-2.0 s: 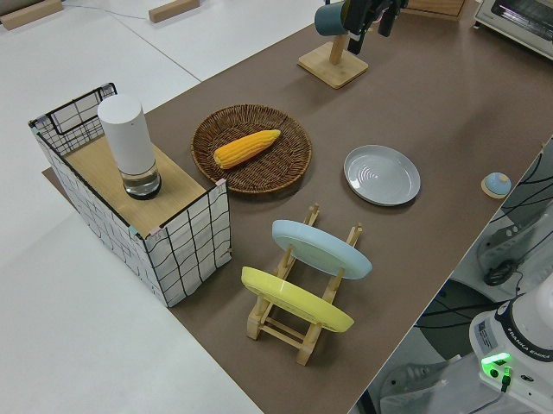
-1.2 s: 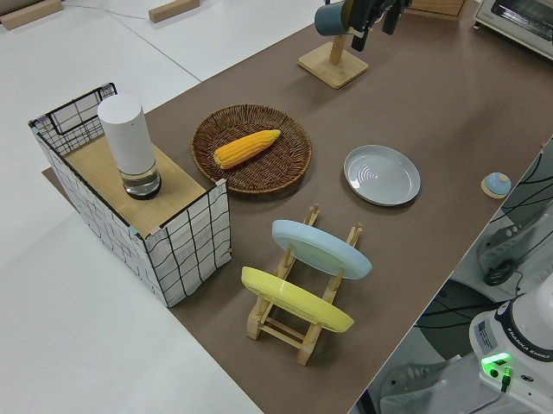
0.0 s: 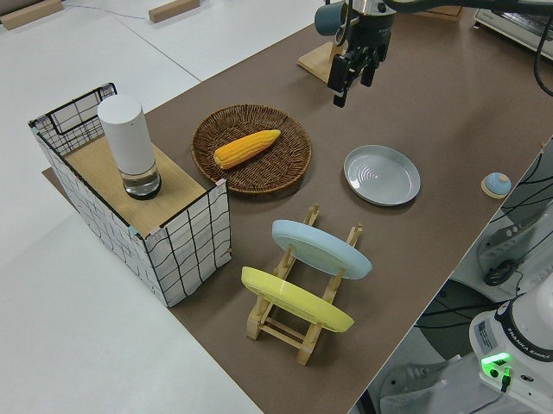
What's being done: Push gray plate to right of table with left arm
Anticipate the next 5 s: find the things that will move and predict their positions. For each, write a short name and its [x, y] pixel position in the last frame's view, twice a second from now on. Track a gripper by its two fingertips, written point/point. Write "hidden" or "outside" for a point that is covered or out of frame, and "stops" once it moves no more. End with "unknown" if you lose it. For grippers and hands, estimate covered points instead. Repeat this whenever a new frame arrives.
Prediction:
gray plate: [382, 175] [382, 175] [382, 175] [382, 175] [382, 175] [382, 175] [383, 176] [384, 178] [391, 176] [405, 164] [418, 152]
black robot gripper: [339, 106]/[365, 85] [344, 147]/[369, 125] [349, 187]/[373, 165] [355, 206]/[378, 184] [361, 211]/[384, 189] [366, 212]/[384, 194] [368, 210]/[378, 200] [369, 208]/[374, 203] [374, 203]/[379, 199] [391, 190]/[395, 186] [409, 177]/[412, 173]

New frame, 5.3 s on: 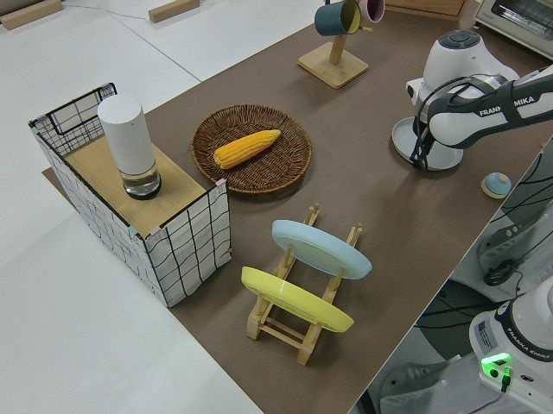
gray plate: [428, 144] [439, 133] [451, 122] [463, 112] [467, 108] [471, 104] stops
black robot gripper: [420, 168]/[423, 165] [432, 157]/[436, 153] [445, 145]/[448, 142] [456, 134]/[460, 131] [459, 132]/[467, 124] [461, 130]/[473, 116] [457, 125]/[473, 107] [436, 113]/[453, 93] [416, 100]/[433, 78] [395, 81]/[415, 60] [373, 55]/[399, 36]

